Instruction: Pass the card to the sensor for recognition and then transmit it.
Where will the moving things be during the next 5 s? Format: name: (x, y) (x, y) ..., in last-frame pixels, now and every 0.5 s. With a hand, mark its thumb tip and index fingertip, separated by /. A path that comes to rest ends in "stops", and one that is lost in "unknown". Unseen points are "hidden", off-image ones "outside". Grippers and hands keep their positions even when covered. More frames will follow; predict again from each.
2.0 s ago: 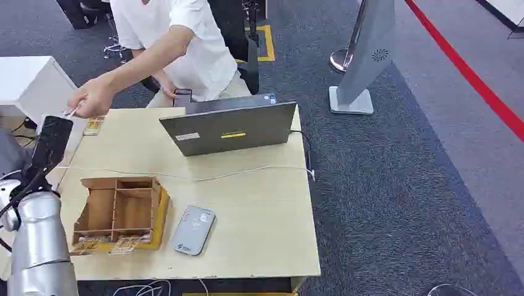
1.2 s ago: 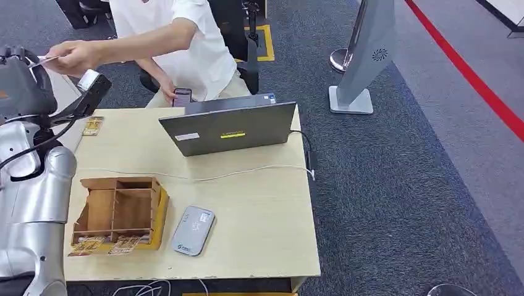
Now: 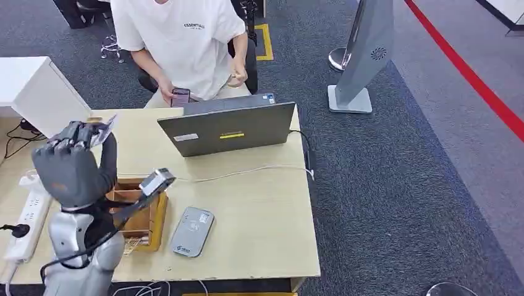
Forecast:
white ID card: (103, 131) (132, 197) (155, 211) (165, 222) (175, 232) (151, 202) (93, 140) (56, 105) (67, 100) (110, 114) (152, 129)
robot hand: (109, 136)/(100, 128) (132, 202)/(124, 195) (155, 214)/(150, 208) (167, 223)/(164, 215) (176, 230)/(174, 221) (150, 200)/(146, 192) (94, 145)/(88, 137) (53, 113)/(46, 102) (57, 123)/(49, 107) (90, 163)/(83, 137) (124, 202)/(117, 168)
human hand on the right: (232, 76)/(229, 83) (232, 87)/(238, 100) (229, 96)/(237, 105) (229, 93)/(236, 103) (229, 91)/(235, 102) (223, 83)/(227, 95) (176, 76)/(176, 87) (81, 84)/(81, 91) (84, 88)/(84, 95) (151, 90)/(153, 97) (218, 92)/(222, 100)

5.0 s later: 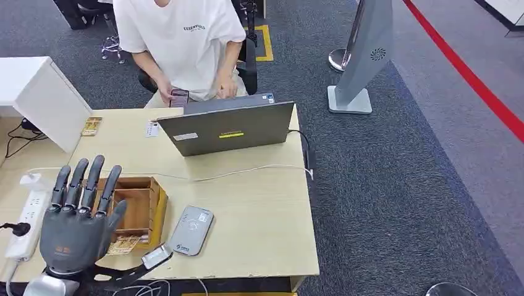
yellow printed card: (124, 244) (124, 244) (124, 244) (124, 244) (124, 244) (124, 244) (124, 244) (124, 244) (123, 244) (120, 244) (118, 220)
robot hand: (124, 202)/(117, 168) (137, 253)/(142, 216) (146, 292)/(158, 252) (137, 292)/(149, 249) (120, 280)/(131, 234) (122, 268)/(130, 224) (123, 263)/(129, 221) (117, 258)/(121, 227) (111, 251)/(110, 242) (111, 252)/(114, 242) (108, 238)/(111, 227)
human hand on the right: (218, 92)/(222, 100) (227, 93)/(231, 102) (234, 95)/(238, 103) (234, 95)/(238, 103) (234, 95)/(238, 103) (234, 95)/(238, 103) (234, 95)/(238, 103) (234, 95)/(238, 103) (234, 95)/(238, 103) (223, 89)/(225, 98) (170, 70)/(162, 82)

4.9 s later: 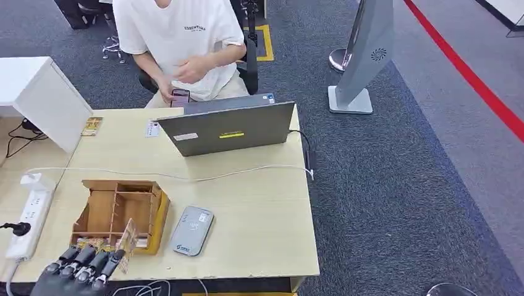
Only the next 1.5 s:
yellow printed card: (126, 244) (86, 124) (63, 95) (79, 101)
robot hand: (115, 263)/(120, 253) (77, 138)/(75, 123) (56, 92)/(52, 78) (64, 105)/(61, 83)
human hand on the right: (178, 65)/(174, 77) (139, 90)/(117, 105) (61, 86)/(61, 97) (89, 104)/(91, 110)

